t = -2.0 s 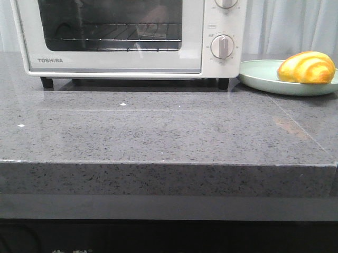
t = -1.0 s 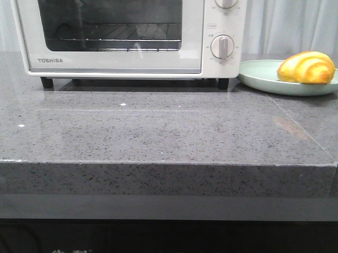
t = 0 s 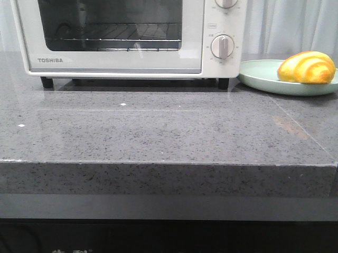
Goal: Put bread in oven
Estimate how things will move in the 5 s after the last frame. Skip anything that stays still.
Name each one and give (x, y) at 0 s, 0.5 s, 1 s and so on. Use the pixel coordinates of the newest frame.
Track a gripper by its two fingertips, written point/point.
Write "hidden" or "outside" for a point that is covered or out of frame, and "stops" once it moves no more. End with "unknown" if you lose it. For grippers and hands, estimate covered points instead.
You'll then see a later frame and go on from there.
yellow croissant bread: (306, 68) (306, 68) (306, 68) (306, 68) (306, 68) (306, 68) (306, 68) (306, 68) (306, 68) (306, 67) (301, 38)
oven door with glass window: (112, 31) (112, 31) (112, 31) (110, 51) (108, 71) (107, 91) stops
wire oven rack: (120, 34) (120, 34) (120, 34) (119, 37) (118, 40) (117, 43) stops
right gripper: outside outside outside outside outside outside outside outside (306, 40)/(337, 45) (301, 60)/(336, 66) (303, 26)/(336, 32)

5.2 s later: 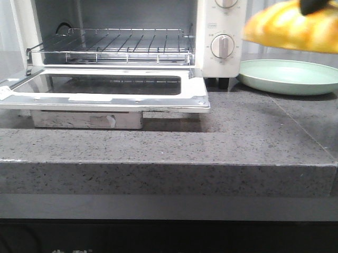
yellow croissant bread: (299, 27) (189, 22) (123, 23) (122, 30) stops
right gripper: (304, 14)/(336, 19) (188, 10)/(218, 22) (116, 7)/(148, 25) (113, 5)/(148, 26) (116, 0)/(151, 17) outside outside outside outside outside outside

